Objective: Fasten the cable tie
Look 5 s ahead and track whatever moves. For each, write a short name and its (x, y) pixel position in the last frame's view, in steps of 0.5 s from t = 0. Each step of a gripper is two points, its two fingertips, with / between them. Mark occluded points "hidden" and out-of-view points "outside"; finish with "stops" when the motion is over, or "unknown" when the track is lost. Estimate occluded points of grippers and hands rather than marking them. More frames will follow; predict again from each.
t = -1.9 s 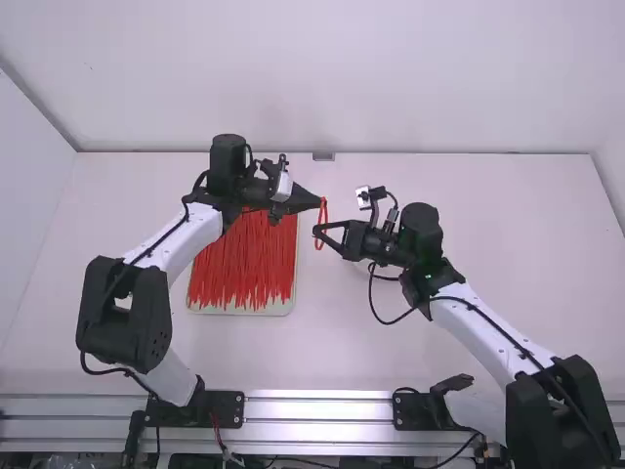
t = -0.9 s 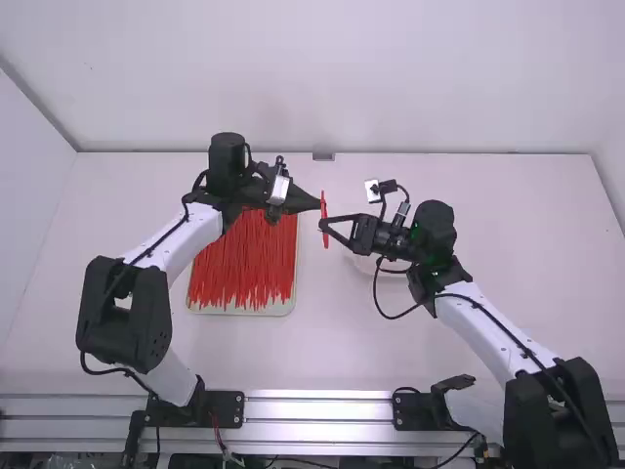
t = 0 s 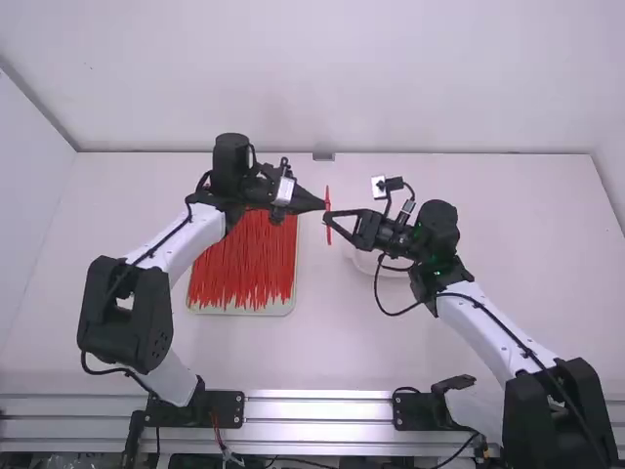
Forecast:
red cable tie: (328, 218) (329, 217) (328, 221) (338, 234) (345, 237) (344, 236) (343, 235) (341, 239) (340, 241) (340, 233) (344, 221)
robot's left gripper: (330, 207)/(330, 207) (334, 208)/(334, 208) (333, 212)/(333, 212) (342, 224)/(342, 224) (351, 225)/(351, 225) (350, 226)/(350, 226) (346, 224)/(346, 224) (344, 233)/(344, 233) (343, 238)/(343, 238) (341, 249)/(341, 249) (340, 252)/(340, 252)
robot's right gripper: (326, 215)/(326, 215) (332, 211)/(333, 211) (340, 202)/(350, 208) (340, 202)/(349, 209) (344, 203)/(347, 206) (343, 206)/(345, 207) (343, 209)/(343, 209) (340, 212)/(340, 212) (339, 210)/(339, 210) (336, 195)/(336, 195) (346, 181)/(348, 180)

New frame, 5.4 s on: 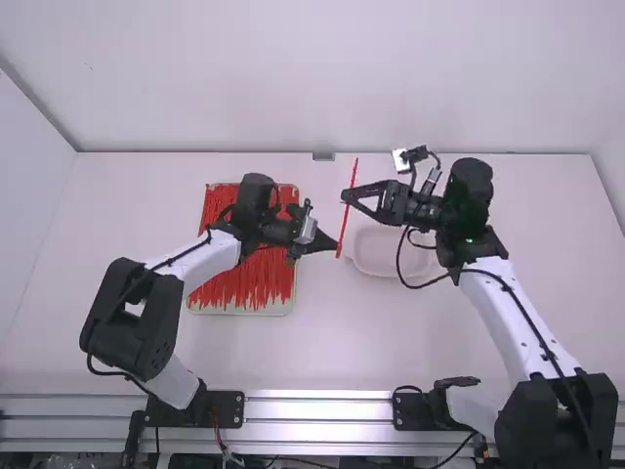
red cable tie: (347, 212) (348, 207) (345, 205) (349, 197) (351, 197) (358, 199) (387, 207) (408, 227) (405, 238) (402, 249) (402, 250)
robot's left gripper: (341, 247)/(341, 247) (343, 241)/(343, 241) (343, 239)/(343, 239) (344, 234)/(344, 234) (343, 234)/(343, 234) (333, 200)/(339, 232) (293, 214)/(306, 233) (288, 221)/(303, 241) (287, 221)/(303, 241) (286, 221)/(302, 240) (264, 216)/(281, 230)
robot's right gripper: (343, 195)/(351, 198) (338, 220)/(350, 222) (335, 221)/(341, 220) (336, 223)/(340, 223) (339, 224)/(339, 224) (347, 225)/(347, 225) (377, 231)/(377, 231) (400, 244)/(400, 244) (381, 249)/(399, 254) (374, 247)/(408, 255) (368, 248)/(406, 252)

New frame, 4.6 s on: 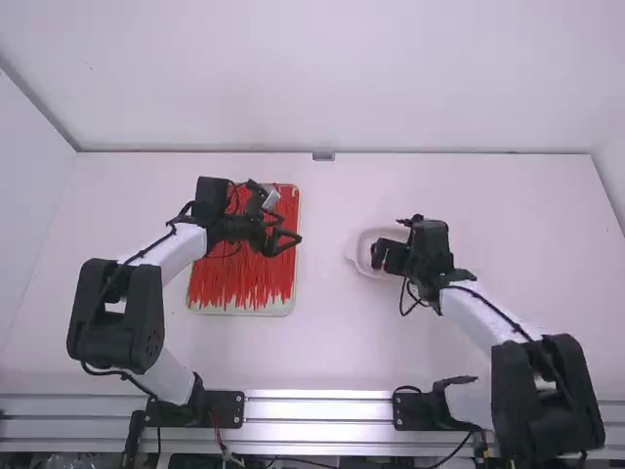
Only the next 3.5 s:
robot's left gripper: (284, 220)/(300, 239) (262, 214)/(280, 228) (268, 217)/(284, 231) (263, 238)/(279, 246) (245, 274)/(256, 277) (228, 306)/(228, 306) (213, 287)/(213, 287) (207, 275)/(207, 275)
robot's right gripper: (373, 247)/(407, 254) (368, 249)/(406, 252) (381, 241)/(417, 244) (424, 262)/(451, 265) (432, 284)/(444, 284) (444, 271)/(446, 271) (449, 267)/(449, 267) (449, 267)/(449, 267)

